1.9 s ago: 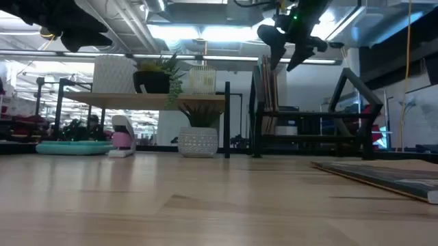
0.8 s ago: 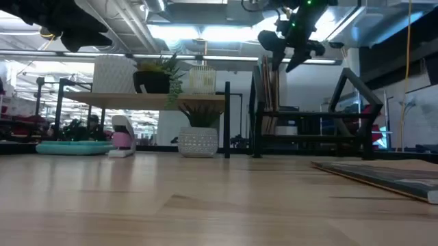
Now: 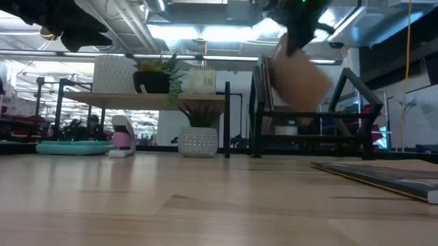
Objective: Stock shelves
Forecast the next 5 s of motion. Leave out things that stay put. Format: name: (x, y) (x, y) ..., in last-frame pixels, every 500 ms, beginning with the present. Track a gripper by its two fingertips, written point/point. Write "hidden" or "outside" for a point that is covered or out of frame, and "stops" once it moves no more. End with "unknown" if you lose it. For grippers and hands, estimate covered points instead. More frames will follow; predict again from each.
brown and maroon notebook: (299, 81) (386, 57) hidden (433, 89) (391, 124) (378, 132) (385, 165) (387, 166) (391, 169) (396, 170) (402, 169)
right gripper: (287, 55)/(289, 57) (355, 36)/(358, 33) outside outside (352, 117)/(356, 113) (317, 126)/(324, 123) (356, 116)/(391, 97) (388, 156)/(429, 149) (418, 161)/(432, 159) (383, 158)/(396, 155) (298, 172)/(323, 177)

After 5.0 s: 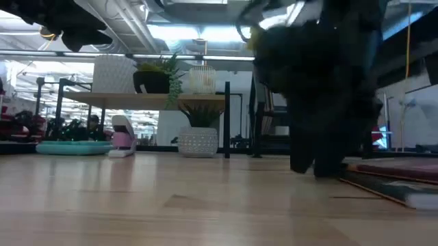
brown and grey notebook: (268, 97) (268, 97) (268, 97) (268, 97) (268, 97) (268, 97) (269, 97) (275, 96) (281, 95) (331, 85) (410, 68)
left gripper: (112, 42)/(107, 28) (112, 42)/(107, 28) (113, 42)/(108, 29) (114, 42)/(108, 29) (116, 49)/(111, 37) (117, 50)/(111, 38) (116, 44)/(105, 28) stops
right gripper: (298, 172)/(323, 177) (283, 139)/(309, 153) (311, 144)/(333, 151) (338, 148)/(356, 148) (251, 71)/(272, 77) (272, 63)/(291, 68) (270, 77)/(285, 81) (273, 78)/(284, 81) (277, 78)/(283, 80) outside outside

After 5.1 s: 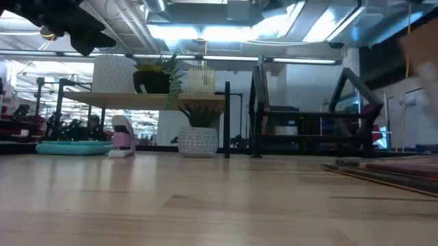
brown and maroon notebook: (401, 165) (401, 165) (388, 168) (382, 169) (383, 169) (389, 169) (400, 169) (398, 168) (397, 168) (395, 168) (393, 167)
brown and grey notebook: (426, 65) hidden (390, 119) (384, 142) (382, 157) (389, 157) (398, 158) (397, 158) (396, 158) (394, 158) (391, 157)
right gripper: outside outside (386, 111)/(393, 107) (365, 103)/(397, 112) (283, 137)/(328, 155) (263, 165)/(300, 175) (305, 169)/(330, 166) outside outside outside outside

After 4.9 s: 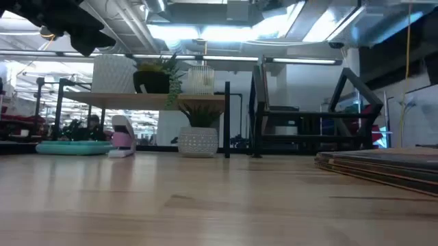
right gripper: outside outside (268, 36)/(278, 36) (265, 51)/(279, 51) (264, 56)/(281, 55) (262, 59)/(280, 58) (259, 60)/(277, 59) (257, 61)/(274, 61) (257, 62)/(273, 62) stops

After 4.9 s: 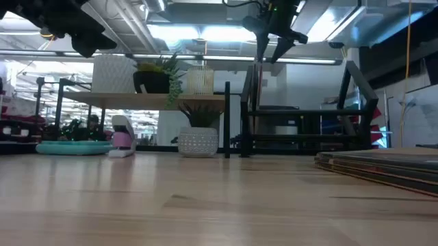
brown notebook: (258, 97) (258, 97) (258, 97) (259, 97) (274, 89) (311, 70) (385, 15) hidden (422, 86) (407, 101) (393, 123)
right gripper: (259, 63)/(272, 64) (259, 64)/(272, 65) (259, 65)/(272, 66) (259, 70)/(270, 70) (265, 67)/(273, 66) (281, 50)/(284, 48) outside outside (415, 72)/(418, 69) (372, 91)/(380, 87) (331, 120)/(350, 113)

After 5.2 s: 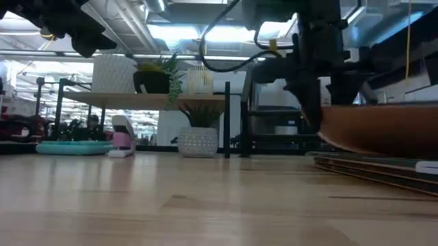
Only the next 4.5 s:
dark-covered book: (397, 178) (397, 178) (397, 178) (397, 178) (400, 178) (403, 179) (405, 180) (407, 181) stops
brown and maroon notebook: (393, 167) (393, 167) (393, 167) (394, 168) (398, 168) (402, 169) (406, 170) (409, 171) (412, 172) (413, 172)
brown and grey notebook: (386, 159) (386, 159) (386, 159) (387, 159) (393, 160) (399, 160) (405, 161) (408, 162) (412, 162) (413, 163)
brown notebook: (387, 131) (383, 151) (383, 151) (385, 151) (391, 151) (398, 152) (405, 152) (408, 152) (412, 153) (413, 153)
left gripper: (117, 46)/(105, 29) (140, 37)/(130, 19) (224, 59)/(216, 44) (263, 140)/(256, 134) (302, 152)/(303, 145) (341, 164)/(350, 157) (375, 174)/(390, 167) (384, 177)/(402, 169) (393, 179)/(415, 171) (397, 180)/(419, 172)
right gripper: (315, 132)/(338, 123) (294, 96)/(335, 106) outside outside outside outside outside outside outside outside

